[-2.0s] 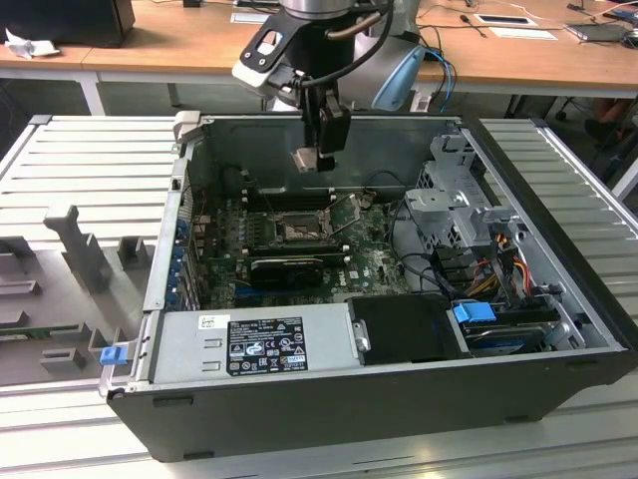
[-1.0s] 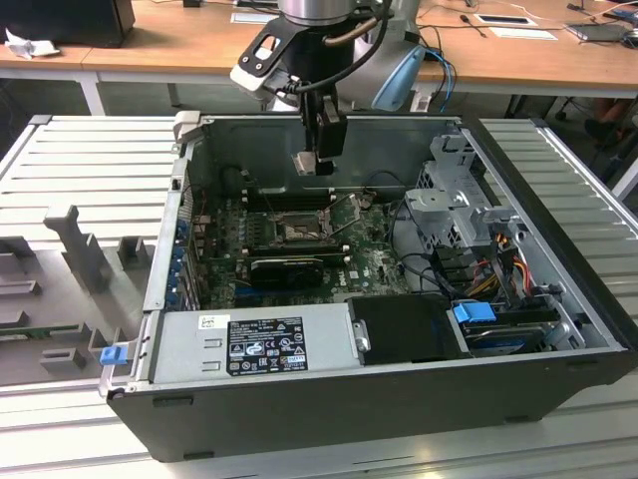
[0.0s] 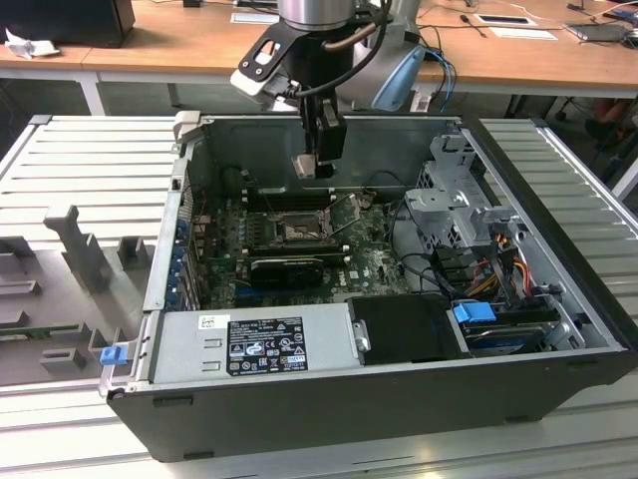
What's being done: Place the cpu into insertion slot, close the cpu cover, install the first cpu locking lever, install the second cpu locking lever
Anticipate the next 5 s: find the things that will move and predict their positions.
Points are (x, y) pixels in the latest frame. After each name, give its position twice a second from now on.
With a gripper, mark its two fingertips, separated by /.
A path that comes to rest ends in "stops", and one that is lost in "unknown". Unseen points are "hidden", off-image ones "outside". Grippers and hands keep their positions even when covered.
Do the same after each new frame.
silver square CPU: (311, 166) (311, 168) (311, 171) (311, 173) (311, 173) (310, 177) (310, 181) (310, 186) (310, 189) (309, 195) (309, 200)
gripper: (323, 178)/(315, 158) (322, 181)/(315, 160) (321, 183)/(316, 162) (321, 185)/(316, 164) (321, 186)/(316, 165) (320, 189)/(316, 168) (319, 196)/(316, 175) (319, 199)/(315, 178) (318, 203)/(315, 182) (318, 209)/(315, 188) (317, 213)/(315, 192)

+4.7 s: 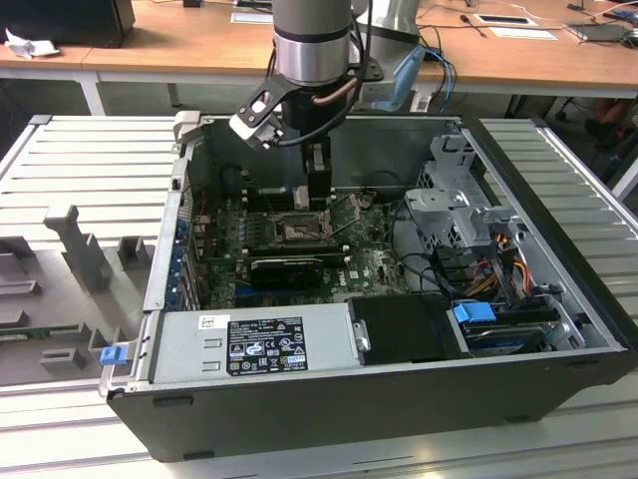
silver square CPU: (309, 198) (308, 202) (308, 206) (308, 208) (308, 211) (308, 212) (307, 214) (305, 215) (302, 217) stops
gripper: (317, 211)/(315, 190) (317, 214)/(314, 193) (316, 220)/(314, 199) (315, 222)/(313, 202) (315, 223)/(313, 202) (315, 224)/(313, 203) (314, 225)/(312, 204) (312, 227)/(309, 207) (309, 229)/(306, 208) stops

